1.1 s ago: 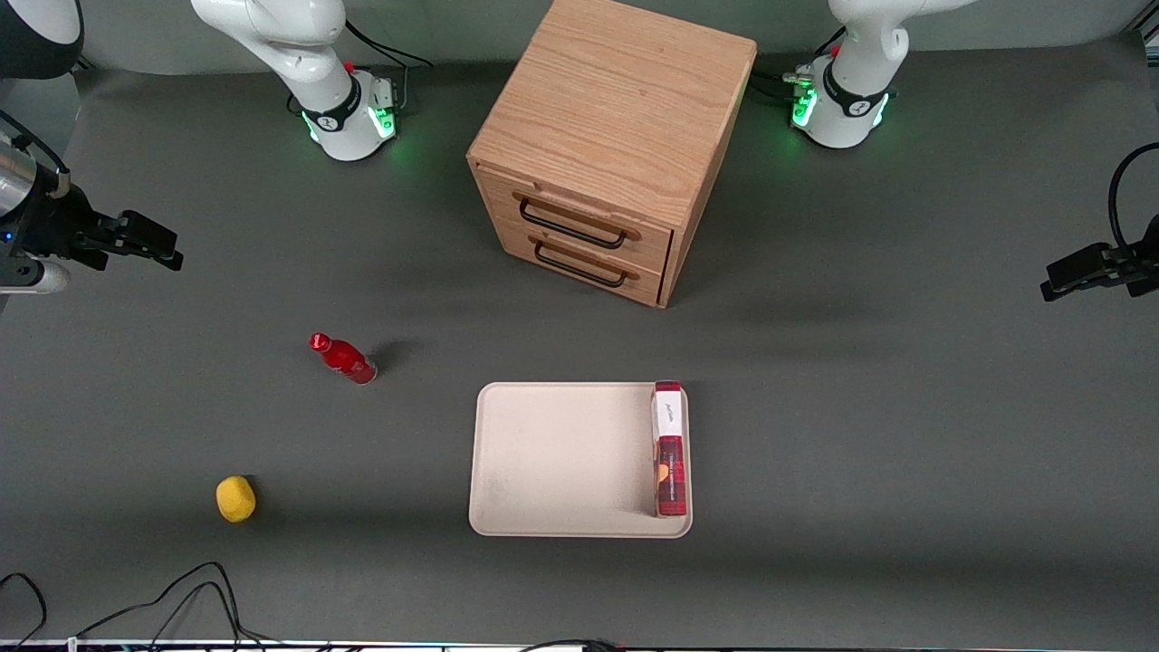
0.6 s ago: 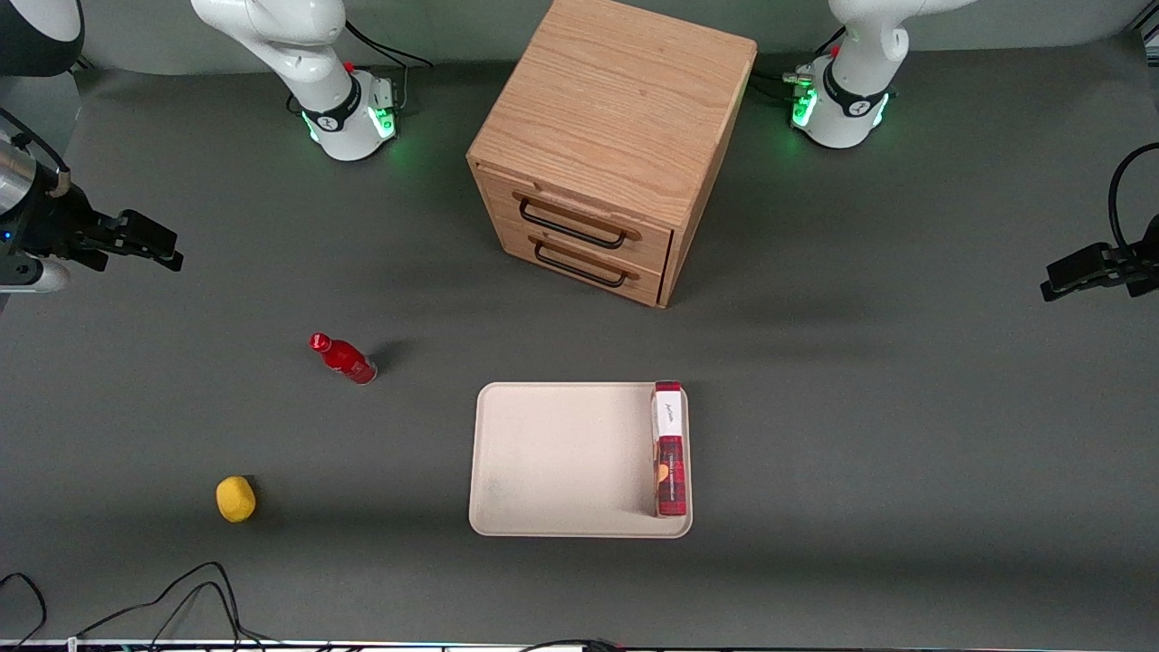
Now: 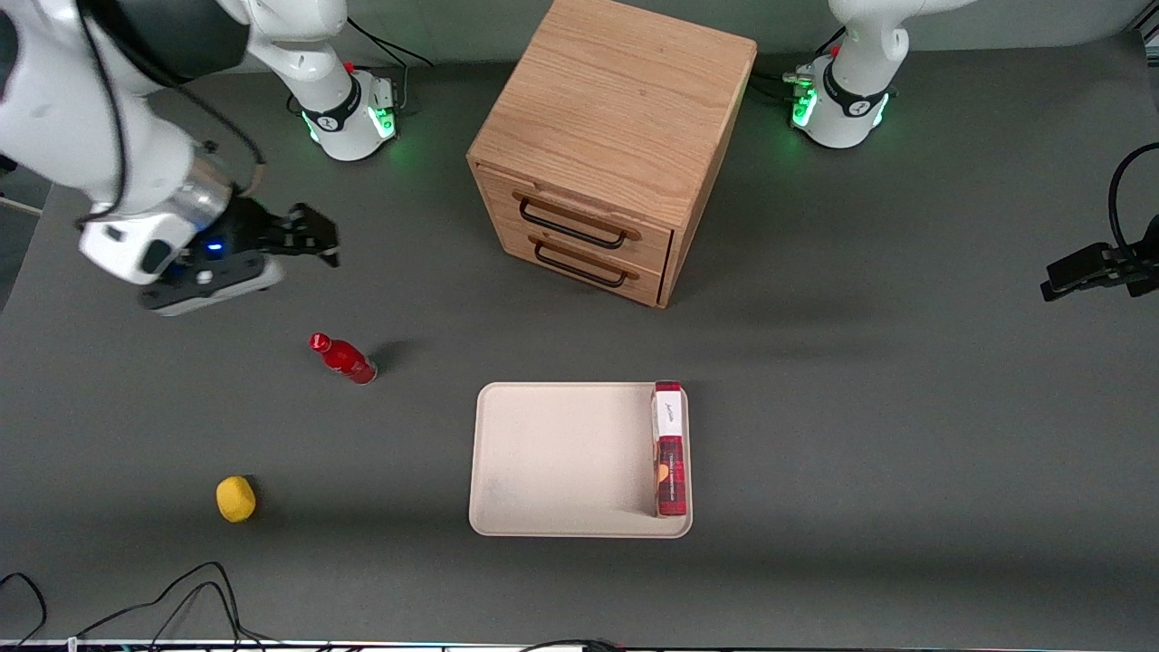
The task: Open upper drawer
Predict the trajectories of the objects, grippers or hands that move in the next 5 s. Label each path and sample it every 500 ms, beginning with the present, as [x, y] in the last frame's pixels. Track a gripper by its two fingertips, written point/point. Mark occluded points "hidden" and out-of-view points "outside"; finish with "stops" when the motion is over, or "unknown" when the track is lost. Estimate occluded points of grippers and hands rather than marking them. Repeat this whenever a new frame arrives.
wooden upper drawer with black handle: [605, 150] [605, 150] [605, 150] [605, 150] [605, 150] [605, 150] [605, 150] [601, 158] [592, 177] [581, 202] [569, 226]
gripper: [267, 283]/[333, 262] [420, 244]/[477, 203] [509, 242]/[550, 187] [517, 255]/[548, 196] [526, 270]/[548, 214] [548, 277]/[568, 223] [554, 281]/[572, 227] [553, 295]/[571, 242] [541, 317]/[561, 264] [522, 349]/[547, 296] [507, 375]/[536, 323]

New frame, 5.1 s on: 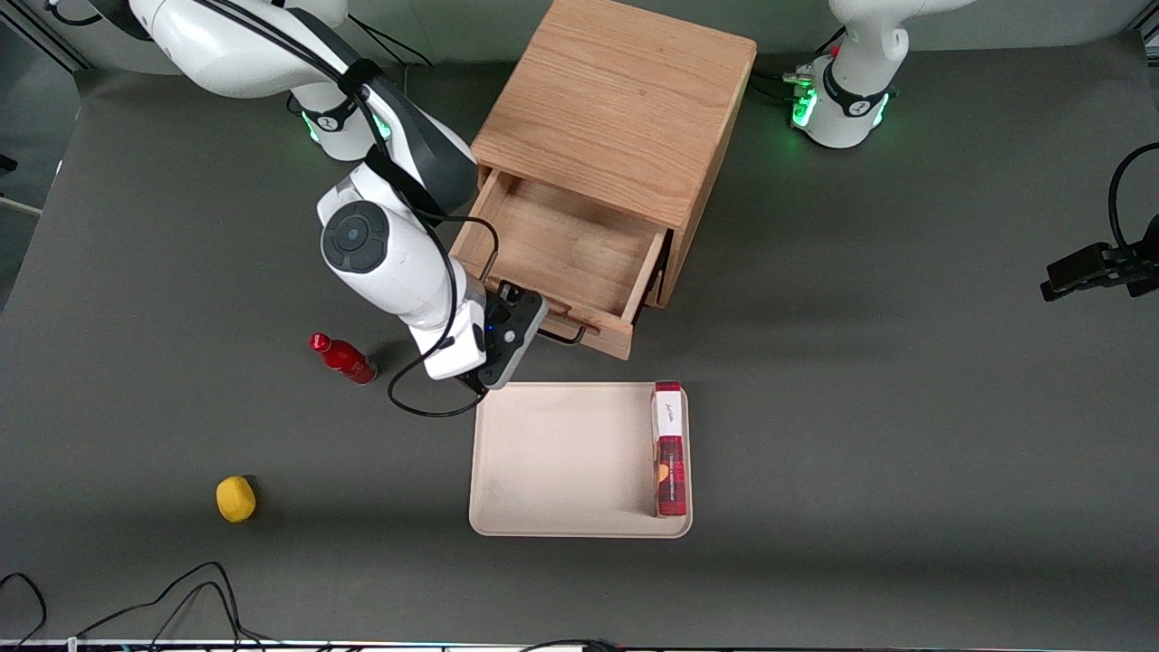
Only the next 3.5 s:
wooden upper drawer with black handle: [567, 232] [561, 246] [554, 261] [548, 274] stops
gripper: [502, 380]/[532, 328] [487, 404]/[518, 352] [475, 416]/[508, 365] [472, 421]/[506, 369] [467, 423]/[504, 372] [456, 413]/[499, 359] [284, 373]/[346, 332] [130, 308]/[197, 298]

